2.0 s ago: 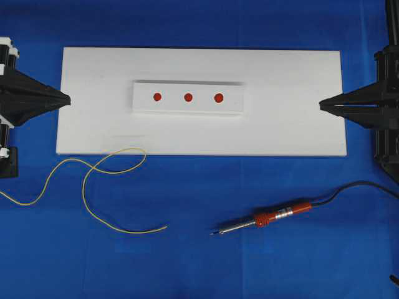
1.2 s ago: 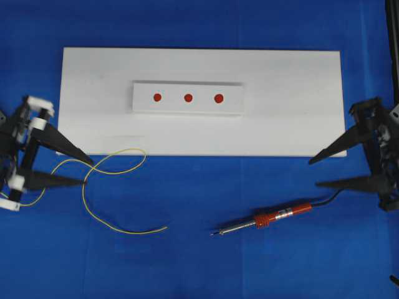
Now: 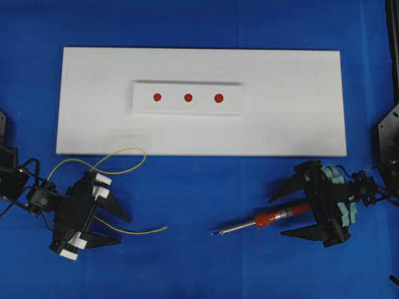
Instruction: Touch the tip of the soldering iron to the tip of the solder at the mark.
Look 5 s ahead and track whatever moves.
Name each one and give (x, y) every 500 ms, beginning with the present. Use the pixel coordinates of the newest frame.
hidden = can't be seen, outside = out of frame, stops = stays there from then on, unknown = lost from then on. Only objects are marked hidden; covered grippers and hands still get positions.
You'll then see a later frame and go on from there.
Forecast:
yellow solder wire: (85, 184) (85, 186) (82, 185) (79, 180) (81, 159) (80, 152) (80, 151) (80, 149) stops
red-handled soldering iron: (267, 218) (265, 217) (271, 218) (277, 204) (272, 142) (255, 101) (246, 98) (246, 99) (245, 99) (238, 95) (218, 93)
robot's left gripper: (112, 231) (118, 236) (115, 236) (99, 231) (109, 159) (111, 110) (114, 109) (126, 105) stops
robot's right gripper: (286, 216) (279, 220) (282, 218) (290, 205) (285, 143) (263, 101) (256, 98) (256, 98) (255, 98) (250, 95) (226, 93)

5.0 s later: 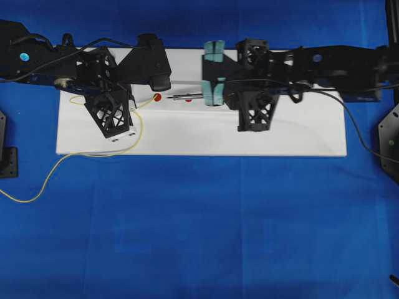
red-handled soldering iron: (218, 93) (211, 90) (210, 92) (209, 93) (208, 93) (208, 93) (208, 93) (208, 93) (208, 93) (212, 91) (222, 85)
robot's left gripper: (128, 105) (128, 105) (128, 106) (128, 106) (128, 106) (128, 106) (128, 106) (128, 106) (124, 106) (97, 103) (92, 103)
robot's right gripper: (228, 94) (220, 89) (219, 92) (219, 93) (218, 93) (218, 92) (219, 93) (219, 93) (219, 93) (219, 92) (220, 86)

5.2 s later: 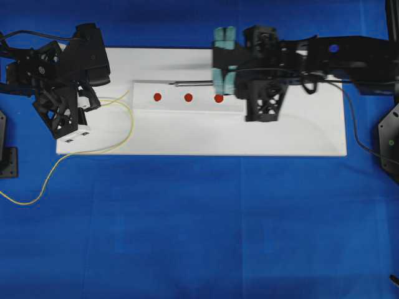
yellow solder wire: (76, 150) (77, 150) (86, 146) stops
red-handled soldering iron: (225, 82) (235, 81) (238, 82) (243, 82) (243, 88) (240, 95) stops
robot's left gripper: (92, 103) (98, 102) (154, 104) (161, 108) stops
robot's right gripper: (233, 82) (245, 81) (248, 82) (253, 81) (253, 91) (251, 95) stops

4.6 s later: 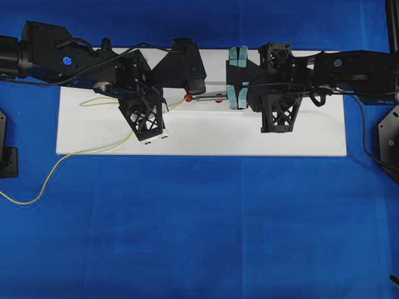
yellow solder wire: (89, 144) (85, 145) (82, 147) (80, 148) (80, 148) (92, 144) (98, 142) (101, 141) stops
red-handled soldering iron: (239, 95) (239, 95) (239, 95) (249, 88) (273, 82) (278, 81) (279, 83) (280, 86) (278, 94) (274, 97) (273, 98)
robot's left gripper: (159, 108) (159, 108) (134, 103) (122, 102) (120, 102) (167, 105) (192, 106) stops
robot's right gripper: (252, 96) (251, 96) (252, 96) (253, 91) (287, 82) (288, 82) (291, 86) (290, 87) (288, 95) (285, 97) (281, 98)

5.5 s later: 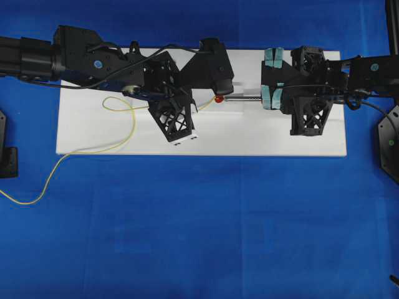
yellow solder wire: (101, 141) (101, 141) (101, 141) (101, 141) (101, 141) (97, 142) (89, 144) (85, 145) (83, 148) (82, 159) (82, 175)
red-handled soldering iron: (271, 98) (271, 98) (271, 98) (271, 98) (271, 98) (271, 98) (272, 98) (287, 94) (300, 93) (294, 123) (282, 173)
robot's left gripper: (190, 108) (191, 110) (191, 110) (192, 110) (192, 110) (189, 106) (153, 104) (145, 104) (135, 103) (116, 157) (105, 229)
robot's right gripper: (281, 100) (282, 100) (283, 100) (283, 100) (283, 100) (283, 100) (283, 100) (295, 94) (312, 92) (315, 138) (302, 198)

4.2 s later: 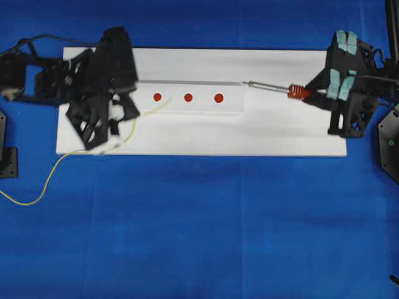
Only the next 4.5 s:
yellow solder wire: (82, 149) (82, 165) (83, 182) (83, 189) stops
red-handled soldering iron: (302, 93) (289, 143) (277, 193) (266, 217) (262, 220) stops
robot's left gripper: (132, 112) (106, 193) (111, 236) (114, 235) (116, 237) (109, 210) (90, 122) (47, 98) (34, 108) (35, 109)
robot's right gripper: (311, 96) (314, 171) (291, 205) (276, 220) (273, 225) (281, 194) (326, 89) (347, 78) (339, 104) (338, 105)

